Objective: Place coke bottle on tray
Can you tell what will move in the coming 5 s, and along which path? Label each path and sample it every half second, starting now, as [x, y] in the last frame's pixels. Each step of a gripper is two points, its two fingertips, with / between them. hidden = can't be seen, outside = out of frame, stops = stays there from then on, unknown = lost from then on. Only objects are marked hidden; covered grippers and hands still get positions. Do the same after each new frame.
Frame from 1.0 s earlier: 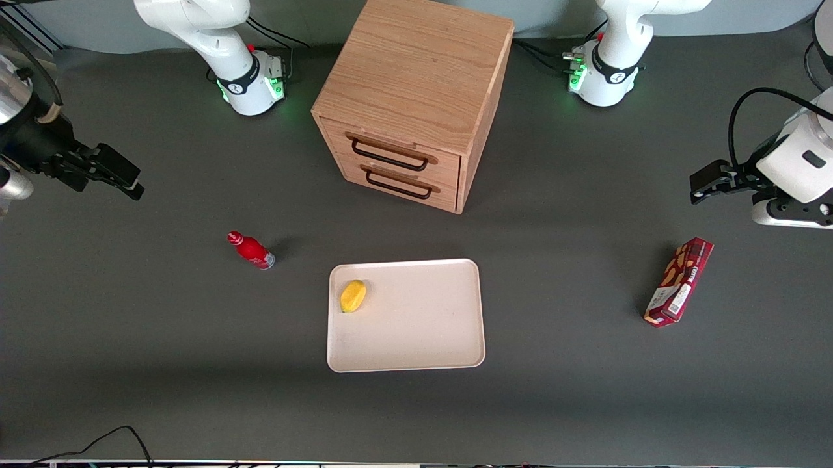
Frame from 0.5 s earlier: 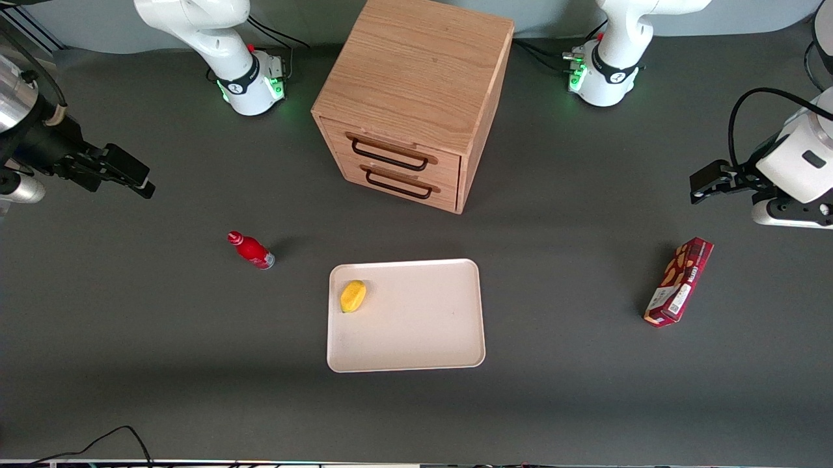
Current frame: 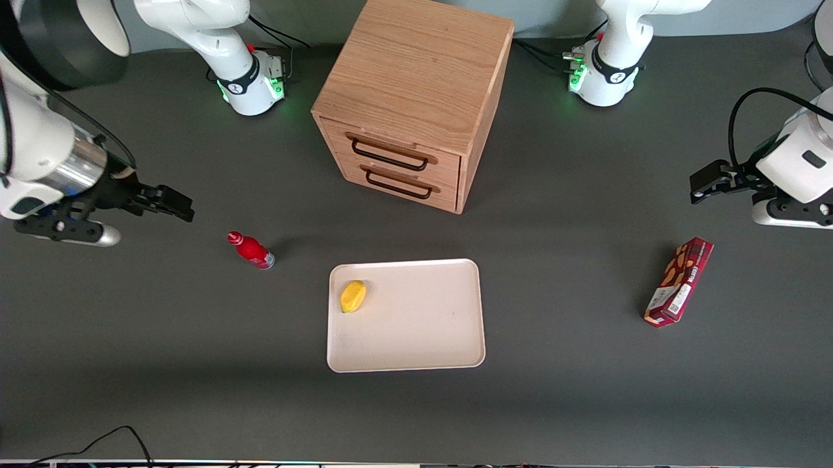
red coke bottle: [252, 251] [252, 251] [252, 251] [253, 251] [253, 254] [233, 261] [254, 282] [292, 306] [321, 325] [345, 340] [349, 339]
gripper: [146, 212]/[191, 217] [193, 230]/[232, 234] [216, 235]/[251, 240] [226, 243]/[258, 247] [238, 246]/[251, 247] [212, 250]/[226, 251] [218, 262]/[235, 262] [290, 317]/[306, 319] [315, 330]/[329, 332] [326, 332]/[340, 335] [297, 340]/[328, 346]

